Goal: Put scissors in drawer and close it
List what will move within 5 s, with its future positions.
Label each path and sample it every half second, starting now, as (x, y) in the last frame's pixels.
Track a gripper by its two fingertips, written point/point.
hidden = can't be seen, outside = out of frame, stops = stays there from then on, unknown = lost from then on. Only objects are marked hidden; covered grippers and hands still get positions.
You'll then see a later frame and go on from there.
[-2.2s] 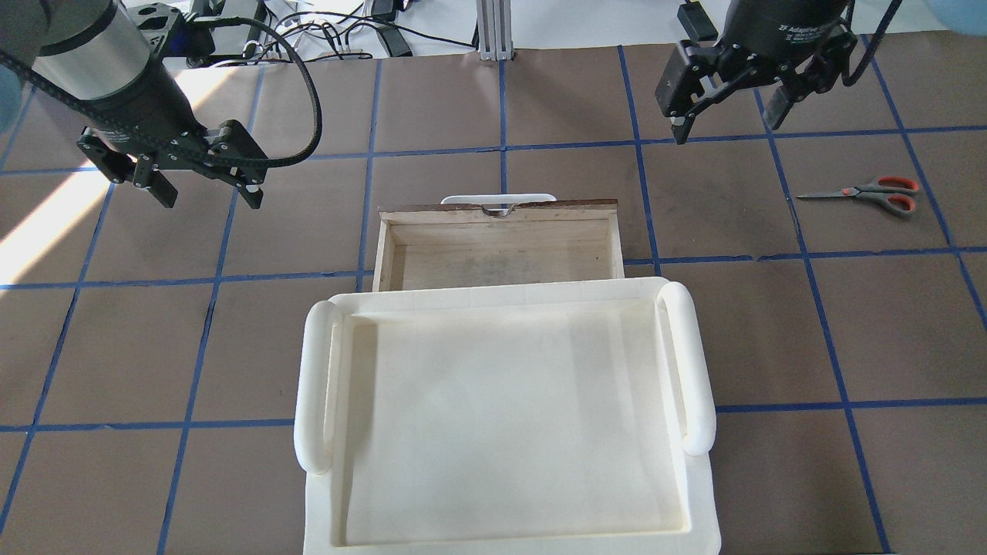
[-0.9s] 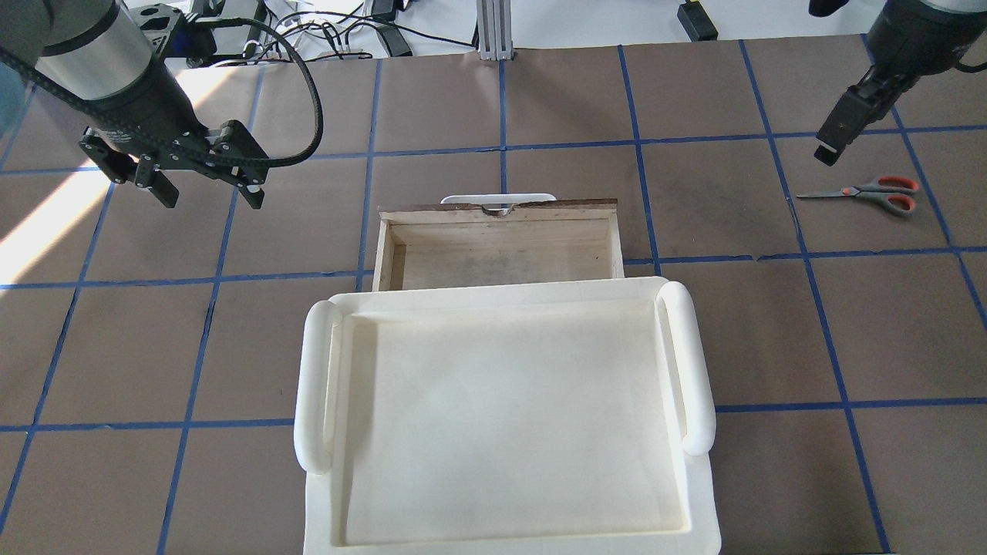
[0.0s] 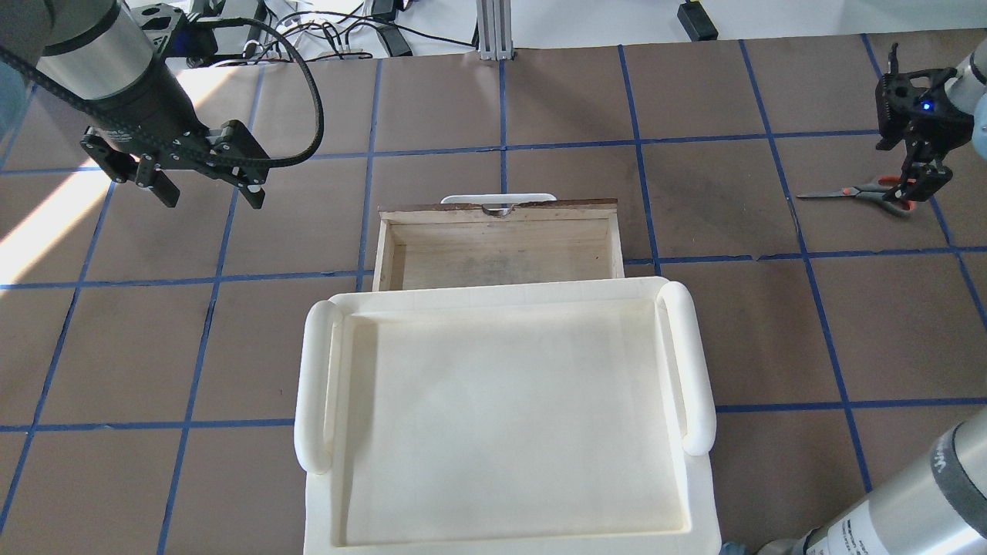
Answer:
orange and grey scissors: (870, 194) (870, 194) (870, 194) (870, 194) (870, 194) (870, 194) (870, 194) (870, 191) (874, 175) (877, 160) (859, 143)
robot's right gripper: (891, 195)/(886, 148) (874, 197)/(866, 155) (864, 205)/(855, 166) (865, 209)/(856, 173) (873, 207)/(865, 174) (873, 201)/(866, 177) (870, 202)/(863, 177) (868, 204)/(861, 179) (868, 200)/(863, 184) (876, 187)/(872, 171) (865, 143)/(861, 125)

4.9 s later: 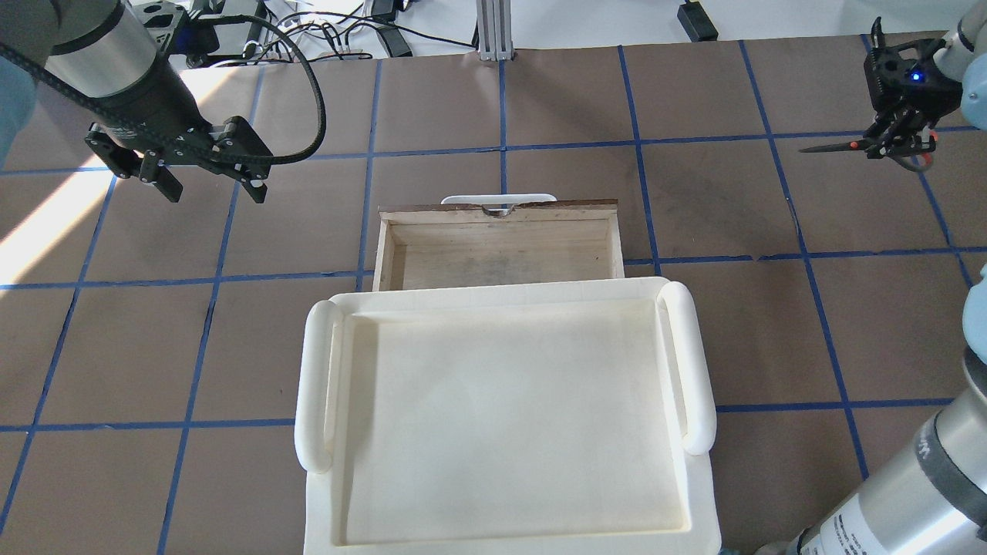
orange and grey scissors: (879, 148) (796, 126) (699, 140) (595, 174) (529, 208) (506, 244) (500, 264) (498, 273) (495, 276) stops
robot's right gripper: (876, 154)/(872, 136) (796, 125)/(793, 107) (683, 141)/(680, 122) (574, 183)/(572, 163) (512, 219)/(511, 199) (500, 257)/(501, 236) (499, 275)/(501, 255) (501, 282)/(502, 262) (497, 285)/(498, 266) (498, 290)/(500, 271) (499, 296)/(500, 273)

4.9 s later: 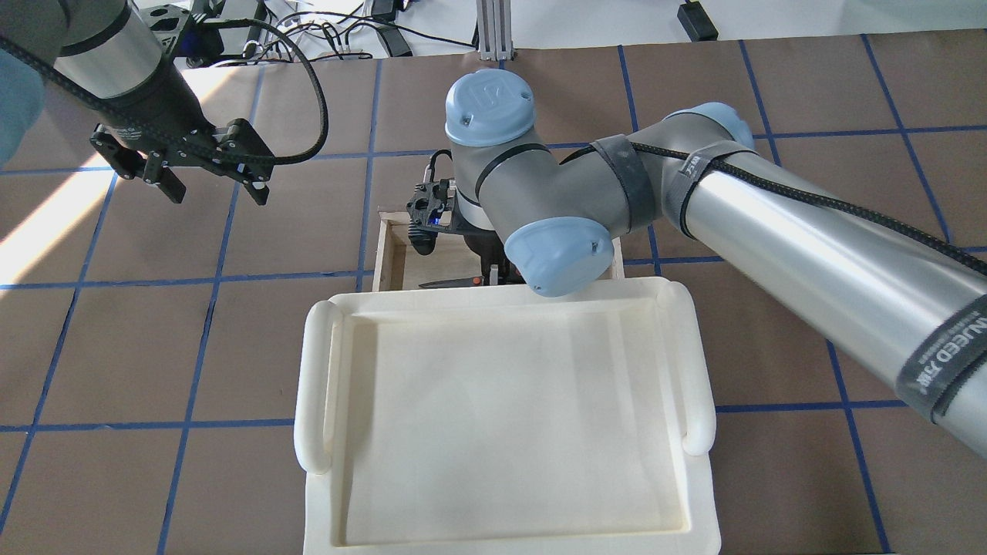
robot's left gripper: (186, 197)/(263, 199) (187, 197)/(263, 200) (187, 197)/(263, 200) (186, 197)/(262, 199) (189, 190)/(265, 192) (187, 187)/(263, 189) (185, 182)/(261, 183) (192, 172)/(268, 171) (225, 152)/(297, 144) (307, 125)/(373, 112) (379, 147)/(436, 129)
robot's right gripper: (499, 294)/(500, 274) (498, 293)/(501, 236) (533, 219)/(544, 159) (633, 167)/(664, 111) (675, 140)/(743, 105) (694, 129)/(779, 117) (693, 128)/(780, 126) stops

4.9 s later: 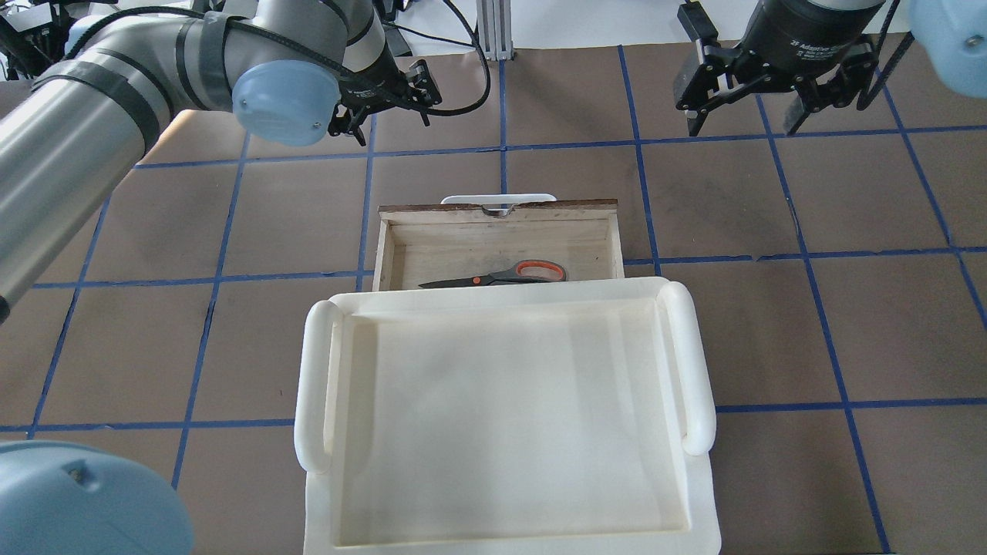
wooden drawer with white handle: (500, 259) (500, 259) (500, 259) (498, 262) (497, 264) (496, 269) (492, 284) (493, 304) (495, 321) hidden hidden
robot's left gripper: (364, 140)/(423, 122) (410, 168)/(464, 151) (423, 193)/(476, 178) (426, 208)/(480, 194) (424, 218)/(480, 204) (419, 225)/(476, 211) (410, 238)/(469, 225) (406, 256)/(467, 246) (406, 275)/(468, 265) (409, 297)/(473, 290) (412, 308)/(476, 301)

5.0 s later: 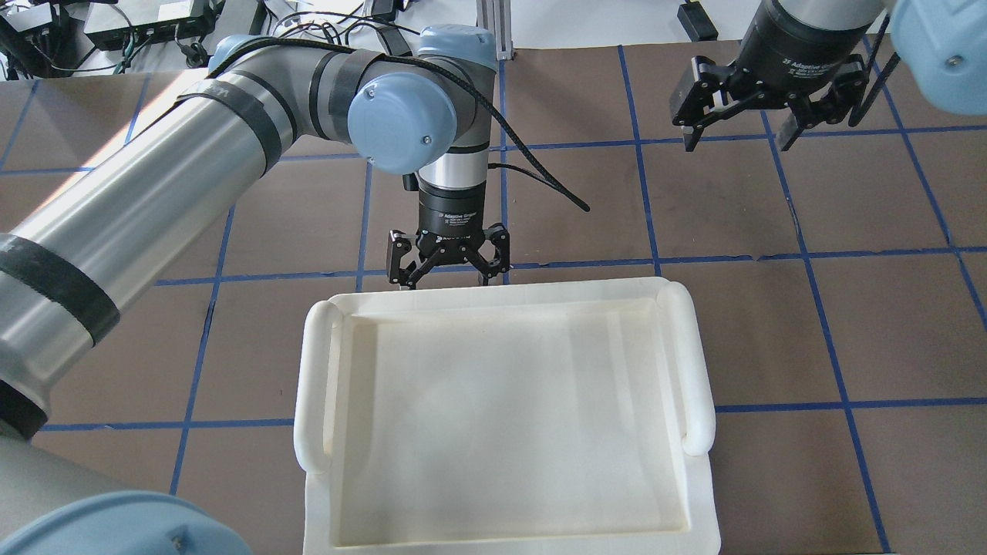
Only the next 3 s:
robot's left gripper: (412, 308)/(476, 302) (413, 278)/(477, 267) (344, 165)/(411, 150) (248, 113)/(321, 109) (212, 116)/(289, 114) (198, 153)/(277, 148) (192, 159)/(271, 153)

